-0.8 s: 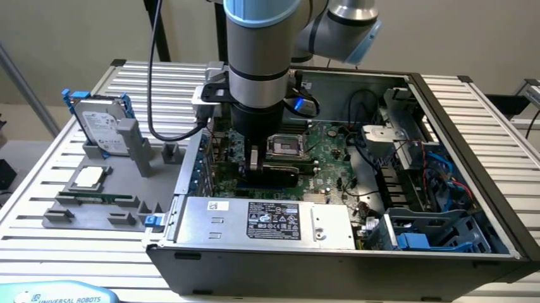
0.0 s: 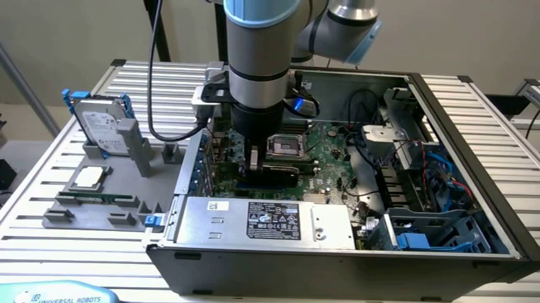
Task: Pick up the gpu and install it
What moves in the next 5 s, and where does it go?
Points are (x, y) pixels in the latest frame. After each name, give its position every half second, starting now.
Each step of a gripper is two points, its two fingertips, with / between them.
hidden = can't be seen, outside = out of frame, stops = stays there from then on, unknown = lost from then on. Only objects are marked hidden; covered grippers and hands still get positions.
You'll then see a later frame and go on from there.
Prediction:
gripper: (255, 172)/(254, 179) (255, 172)/(254, 179) (255, 172)/(254, 179) (255, 172)/(254, 179) (255, 172)/(254, 179) (255, 171)/(254, 179) (255, 170)/(254, 181) (255, 166)/(254, 177) (255, 161)/(254, 172) (256, 160)/(256, 167) (259, 164)/(259, 164)

